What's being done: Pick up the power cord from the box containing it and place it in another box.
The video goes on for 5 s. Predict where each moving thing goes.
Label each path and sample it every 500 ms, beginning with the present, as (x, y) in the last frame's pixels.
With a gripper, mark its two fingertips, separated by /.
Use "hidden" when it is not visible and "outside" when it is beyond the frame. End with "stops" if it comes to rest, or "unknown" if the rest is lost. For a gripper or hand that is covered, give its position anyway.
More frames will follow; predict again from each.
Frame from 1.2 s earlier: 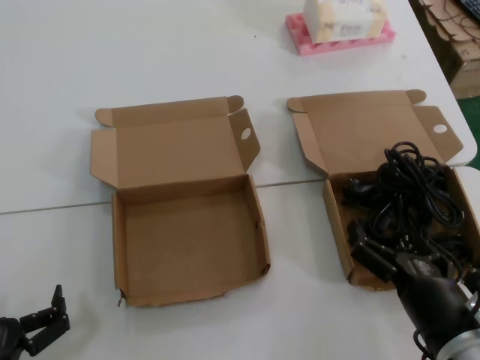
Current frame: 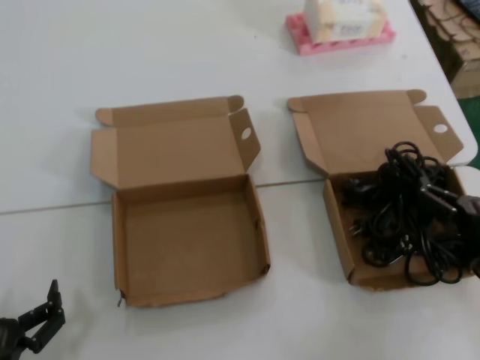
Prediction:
black coiled power cord: (419, 185) (418, 183) (417, 181) (414, 182) (413, 183) (411, 180) (404, 158) (351, 156) (269, 175) (204, 198) (206, 228)
robot's left gripper: (3, 270)/(78, 269) (19, 264)/(67, 263) (33, 261)/(56, 260) (41, 260)/(49, 260) stops
robot's right gripper: (420, 175)/outside (408, 171)/(474, 136) (416, 168)/(474, 142) (413, 169)/(442, 158) (415, 169)/(427, 163) (413, 165)/(419, 162) (412, 150)/(418, 149) (388, 111)/(393, 111) (259, 146)/(264, 146) (208, 179)/(214, 178) (209, 186)/(220, 183)

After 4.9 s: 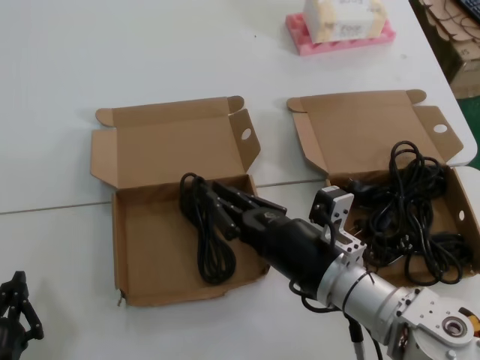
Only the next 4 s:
robot's left gripper: (41, 260)/(49, 260) (41, 260)/(49, 260) (41, 260)/(49, 260) (38, 260)/(51, 260) (26, 262)/(62, 262) (7, 268)/(76, 267) outside/(81, 271) stops
robot's right gripper: (208, 189)/(217, 186) (254, 95)/(283, 90) (316, 27)/(372, 24) (321, 72)/(385, 71) (329, 115)/(394, 118) (339, 155)/(403, 161) (350, 194)/(413, 203) (359, 225)/(422, 237) (359, 226)/(423, 238)

